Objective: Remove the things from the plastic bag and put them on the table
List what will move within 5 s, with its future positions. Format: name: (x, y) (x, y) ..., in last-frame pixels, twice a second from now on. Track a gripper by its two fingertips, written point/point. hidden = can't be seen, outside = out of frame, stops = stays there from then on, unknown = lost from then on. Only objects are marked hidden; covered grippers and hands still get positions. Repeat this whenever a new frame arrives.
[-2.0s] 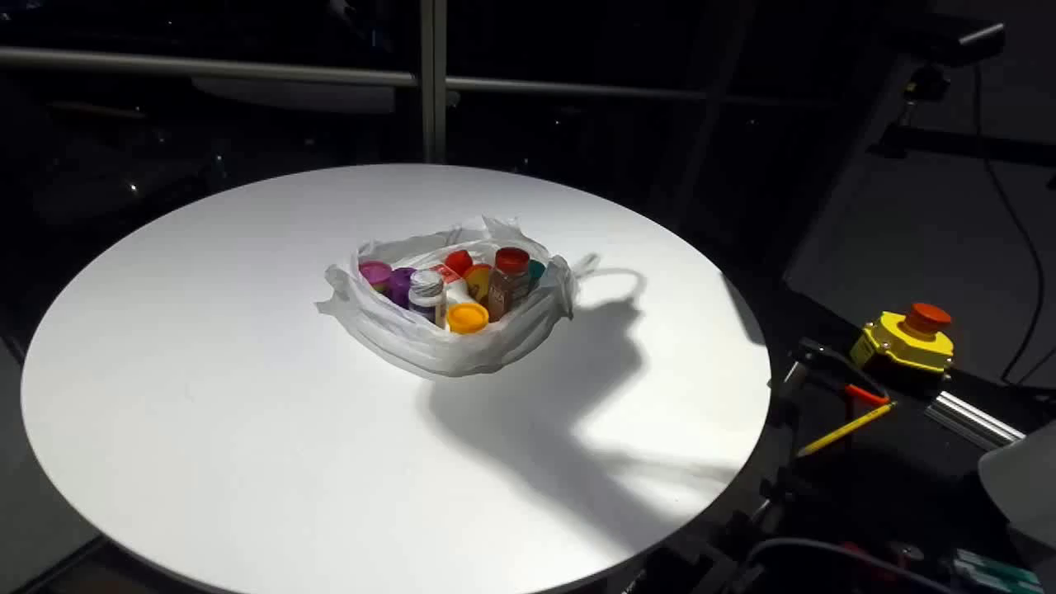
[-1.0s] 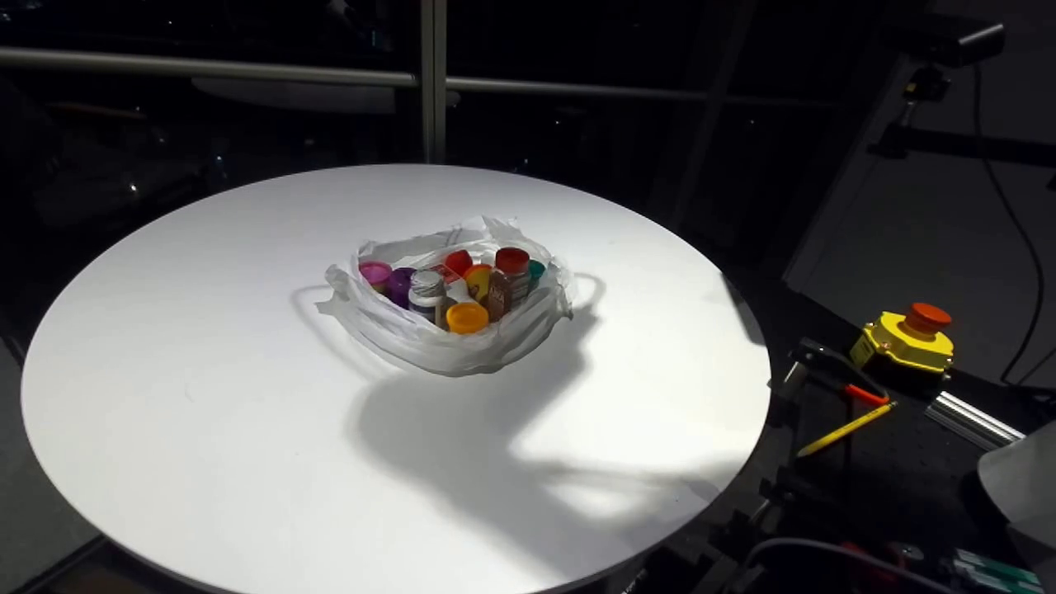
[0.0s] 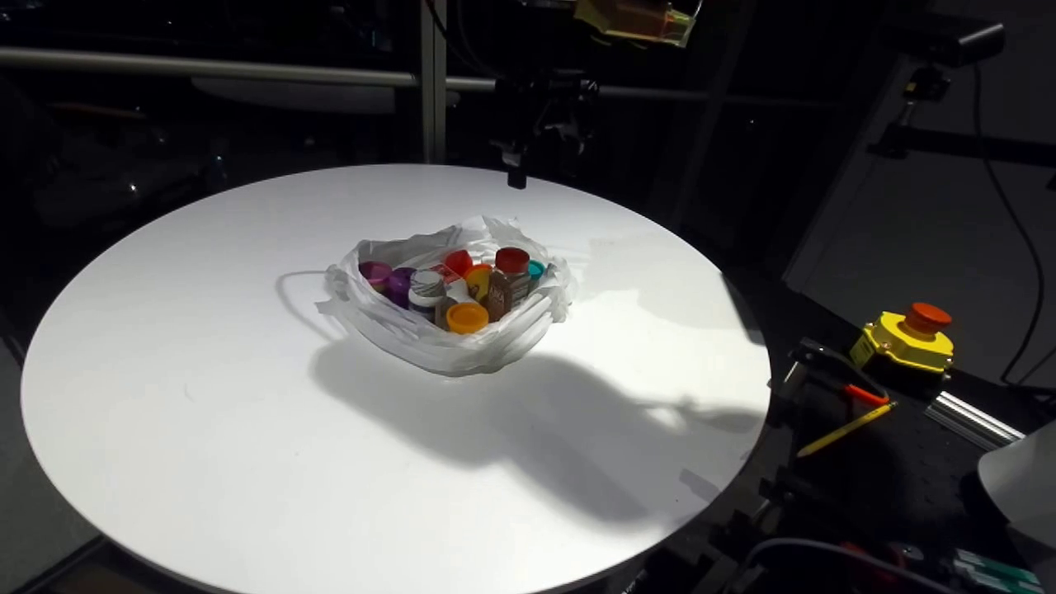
spice bottle with red cap: (508, 282) (508, 282) (508, 282) (508, 282) (509, 282) (510, 282) (508, 235) (563, 210) (610, 235) (605, 249) (601, 248)
gripper: (567, 174)/(521, 186) (548, 198)/(502, 213) (547, 200)/(501, 215) (547, 229)/(502, 248) (545, 249)/(505, 270) (530, 264)/(506, 275) (527, 220)/(500, 228) (584, 176)/(555, 179) (632, 219)/(605, 223) (621, 234)/(595, 235) (626, 206)/(578, 206)

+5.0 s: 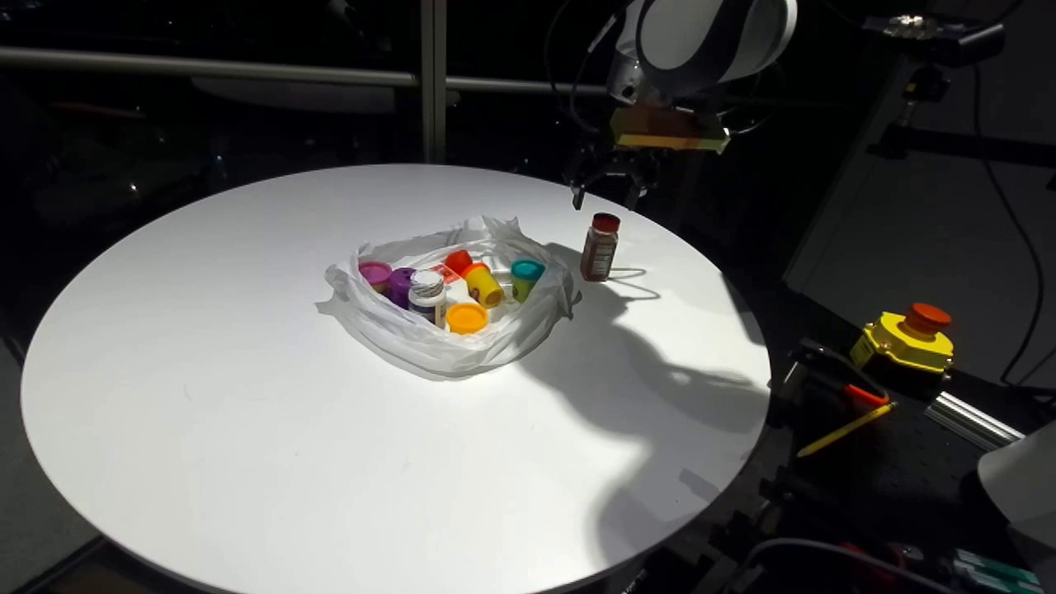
green tub with teal lid: (526, 279) (526, 279) (526, 279) (526, 279) (526, 279) (528, 280) (518, 251) (540, 232) (592, 279) (599, 288) (599, 291)
gripper: (626, 206)/(578, 206) (588, 163)/(539, 178) (538, 220)/(504, 246) (528, 256)/(503, 285) (529, 262)/(506, 292) (534, 272)/(516, 294) (524, 244)/(506, 261) (546, 225)/(522, 240) (604, 272)/(579, 286) (605, 297)/(582, 305) (618, 264)/(576, 278)

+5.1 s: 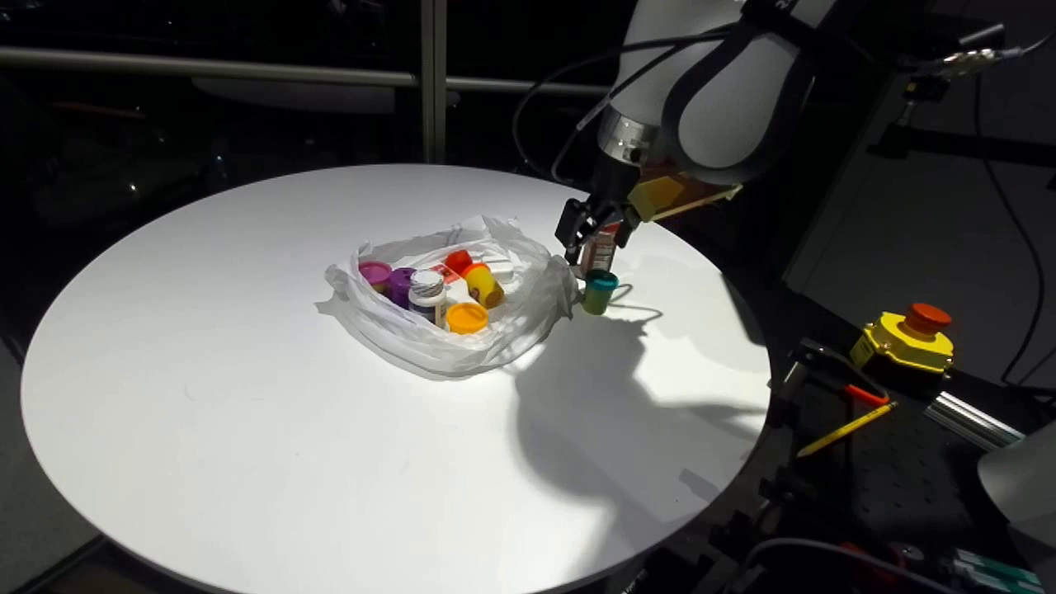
yellow tub with orange-red lid: (482, 285) (482, 285) (482, 285) (482, 287) (483, 289) (484, 287) (486, 275) (497, 262) (533, 299) (561, 338) (565, 346)
gripper: (615, 245)/(571, 262) (565, 209)/(522, 239) (529, 265)/(490, 297) (514, 278)/(476, 309) (513, 272)/(473, 299) (509, 278)/(477, 296) (496, 274)/(477, 283) (510, 252)/(489, 260) (550, 292)/(528, 305) (581, 337)/(560, 351) (589, 313)/(551, 336)

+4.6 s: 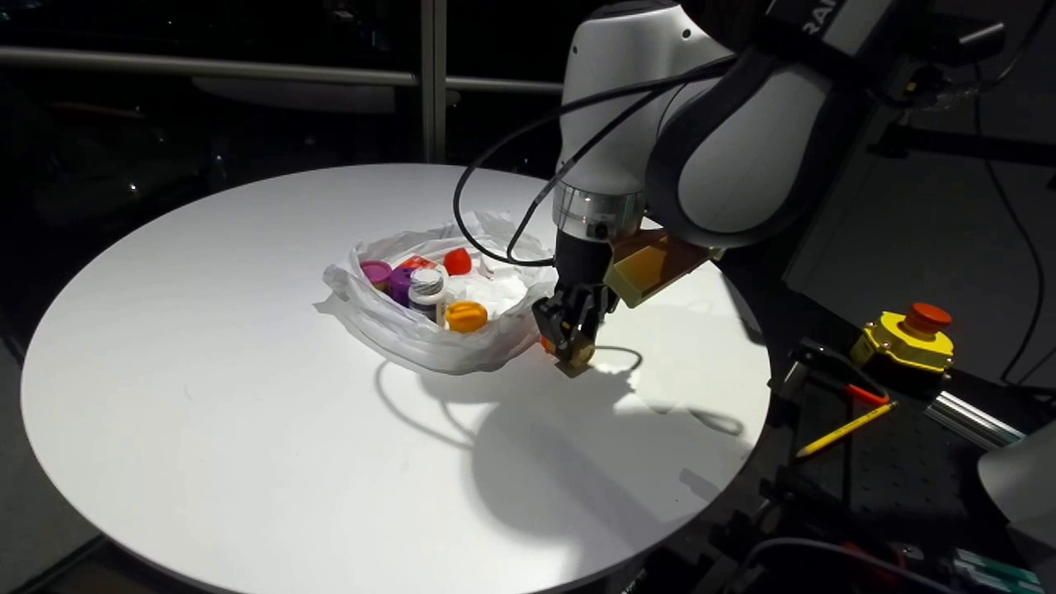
gripper: (584, 342)/(564, 356) (587, 293)/(543, 317) (556, 233)/(499, 243) (517, 224)/(464, 229) (489, 241)/(437, 248) (477, 253)/(427, 261) (471, 257)/(429, 261) (475, 258)/(423, 257) (479, 256)/(426, 249) (477, 265)/(424, 257) (468, 261)/(441, 256)

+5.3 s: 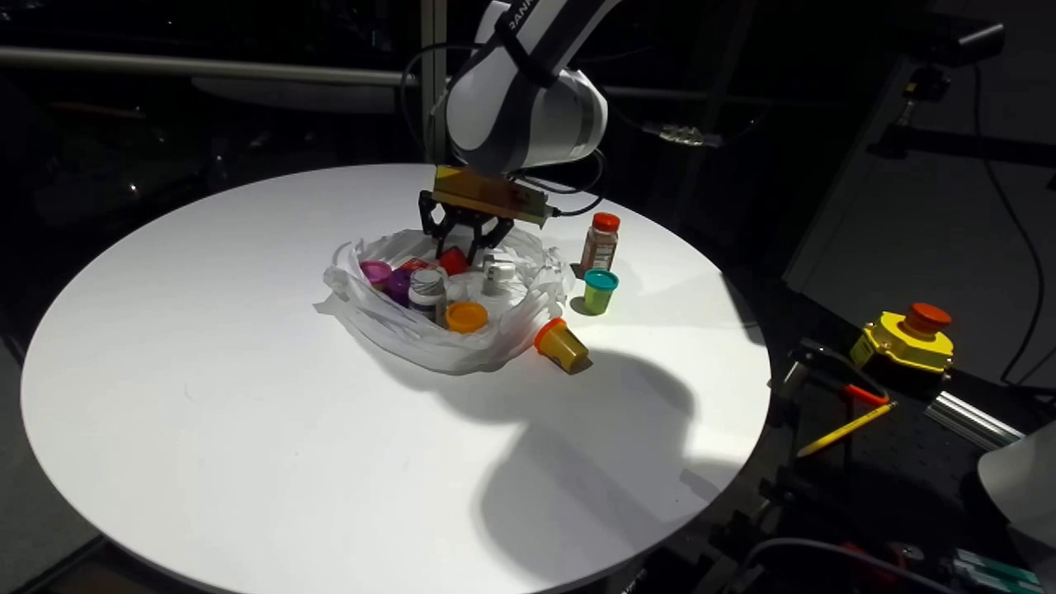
red toy strawberry: (452, 261) (455, 255) (496, 321) (520, 367) (525, 377) stops
gripper: (467, 261)/(440, 256) (466, 249)/(434, 249) (508, 304)/(475, 316) (531, 361)/(507, 381) (533, 332)/(491, 367) (550, 273)/(518, 311) (522, 243)/(490, 279) (527, 261)/(481, 282) (519, 263)/(467, 270) (519, 267)/(467, 271) (507, 269)/(479, 272)

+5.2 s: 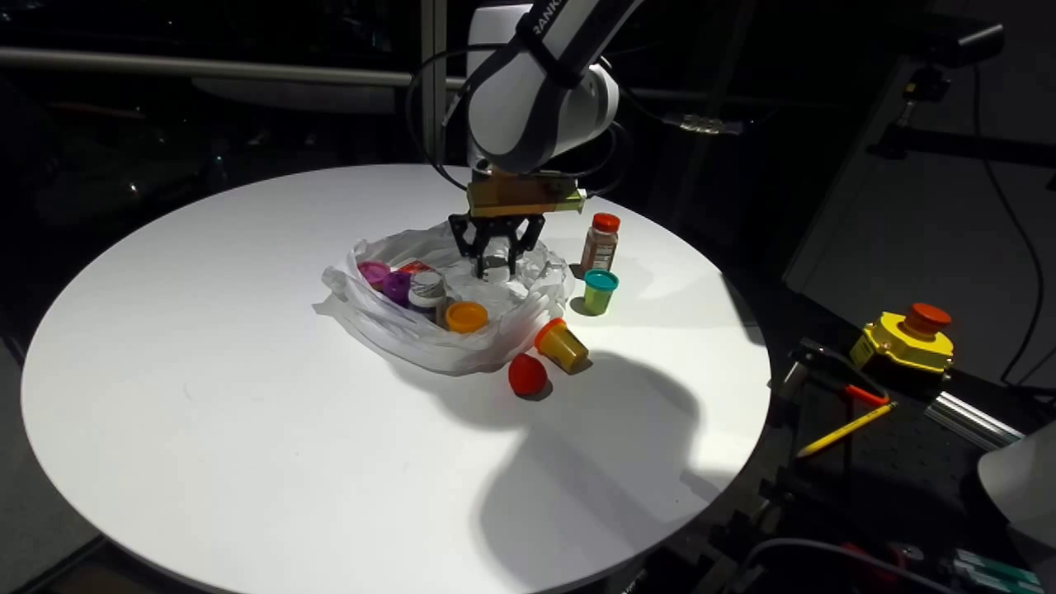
small white box: (495, 269) (535, 281) (574, 292) (620, 309) (628, 328) (631, 342) stops
gripper: (509, 271)/(481, 274) (502, 245)/(472, 254) (559, 247)/(532, 264) (635, 303)/(610, 319) (646, 327)/(622, 339) (653, 308)/(617, 325) (620, 215)/(576, 243) (501, 213)/(457, 239) (456, 262)/(416, 291) (437, 282)/(409, 303) (436, 266)/(413, 279)

